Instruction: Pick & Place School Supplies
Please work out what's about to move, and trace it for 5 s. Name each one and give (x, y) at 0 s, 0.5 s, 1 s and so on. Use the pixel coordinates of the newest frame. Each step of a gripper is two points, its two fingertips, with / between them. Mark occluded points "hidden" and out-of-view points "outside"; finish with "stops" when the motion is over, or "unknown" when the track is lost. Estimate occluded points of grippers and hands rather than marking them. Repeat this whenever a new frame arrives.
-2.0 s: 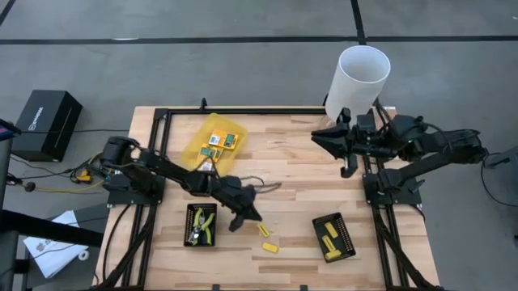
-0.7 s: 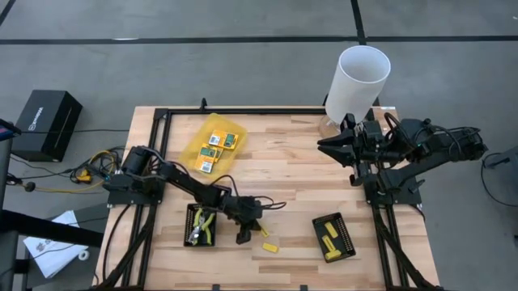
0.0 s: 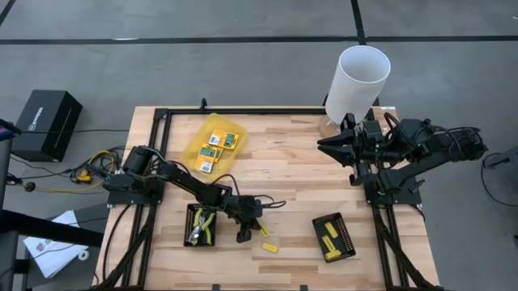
yellow eraser: (263, 230) (259, 231) (259, 232) (259, 232) (259, 232) (259, 232) (259, 232) (259, 232) (259, 232) (258, 233) (278, 223)
robot's left gripper: (260, 228)/(260, 228) (255, 229)/(255, 229) (252, 231)/(252, 231) (243, 221)/(243, 221) (251, 212)/(248, 216) (252, 209)/(246, 216) (263, 216)/(256, 222) (260, 225)/(252, 230) (261, 226)/(253, 231) (259, 230)/(256, 232) (274, 220)/(273, 221)

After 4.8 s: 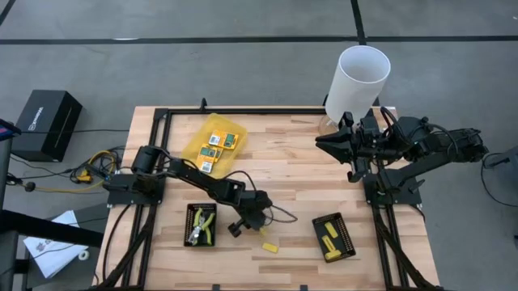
yellow eraser: (262, 231) (301, 212) (321, 221) (322, 223) (324, 227) (323, 230) (323, 234) stops
robot's left gripper: (261, 227)/(260, 228) (300, 213)/(299, 215) (320, 221)/(319, 222) (322, 224)/(322, 225) (326, 228)/(325, 229) (329, 225)/(326, 231) (321, 224)/(317, 231) (276, 209)/(274, 216) (269, 234)/(269, 235) (269, 235)/(269, 235) (274, 244)/(274, 244)
robot's right gripper: (316, 143)/(316, 140) (318, 140)/(318, 137) (319, 143)/(318, 139) (319, 143)/(318, 139) (319, 142)/(318, 138) (319, 142)/(318, 138) (319, 142)/(318, 138) (323, 146)/(322, 142) (325, 155)/(323, 150) (326, 160)/(325, 156) (319, 163)/(318, 159)

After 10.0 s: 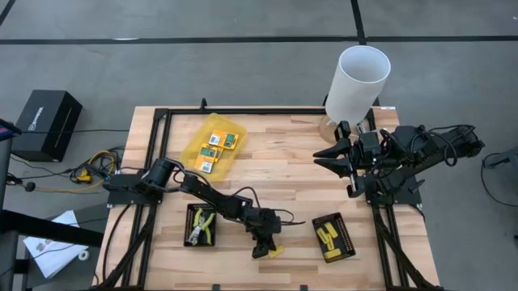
robot's left gripper: (274, 250)/(274, 250) (271, 249)/(271, 249) (270, 249)/(270, 249) (271, 244)/(271, 244) (275, 242)/(275, 242) (277, 252)/(277, 252) (275, 254)/(275, 254) (272, 249)/(272, 249) (268, 245)/(268, 245) (268, 239)/(268, 239) (276, 214)/(276, 214)
robot's right gripper: (314, 160)/(314, 156) (314, 157)/(313, 153) (313, 157)/(313, 152) (313, 157)/(313, 152) (313, 157)/(313, 152) (313, 158)/(312, 153) (311, 158)/(310, 154) (309, 152)/(308, 148) (309, 150)/(308, 146) (309, 152)/(308, 148) (312, 147)/(311, 143)

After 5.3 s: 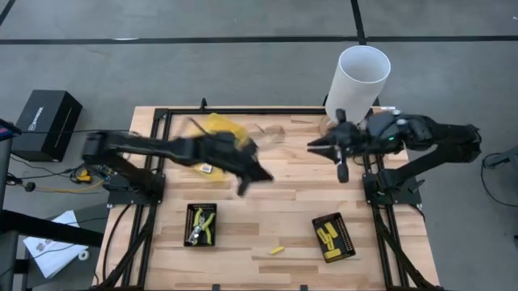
yellow eraser: (277, 251) (277, 251) (277, 250) (277, 250) (276, 248) (275, 247) (282, 234) (293, 212) (308, 206) (321, 223) (322, 234)
robot's left gripper: (274, 184)/(274, 185) (209, 123)/(209, 128) (205, 140)/(206, 146) (205, 142)/(206, 148) (205, 142)/(206, 148) (205, 142)/(207, 148) (211, 147)/(213, 153) (213, 147)/(214, 153) (213, 143)/(215, 149) (215, 137)/(217, 143) (215, 136)/(217, 143)
robot's right gripper: (308, 149)/(308, 145) (296, 205)/(294, 199) (283, 241)/(277, 229) (282, 254)/(277, 243) (280, 255)/(276, 245) (278, 253)/(275, 243) (275, 244)/(275, 243) (276, 222)/(276, 221) (320, 213)/(320, 212) (326, 225)/(327, 225) (327, 239)/(328, 238)

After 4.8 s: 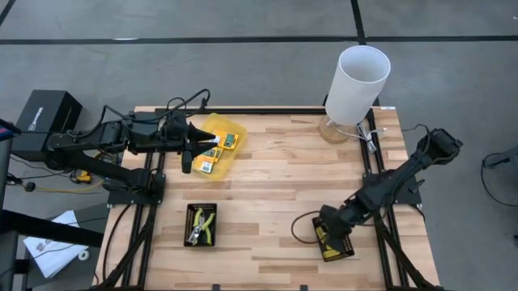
robot's left gripper: (215, 136)/(217, 143) (216, 134)/(217, 140) (217, 137)/(218, 143) (143, 123)/(137, 133) (166, 149)/(162, 156) (204, 168)/(203, 173) (204, 181)/(201, 187) (209, 187)/(208, 192) (209, 187)/(208, 192) (196, 177)/(192, 183) (196, 179)/(192, 184)
robot's right gripper: (330, 240)/(331, 239) (319, 237)/(321, 234) (311, 253)/(307, 244) (350, 205)/(338, 186) (366, 185)/(356, 169) (334, 184)/(330, 172) (325, 188)/(324, 175) (329, 201)/(324, 188) (328, 200)/(323, 188) (331, 196)/(326, 184) (330, 195)/(325, 182)

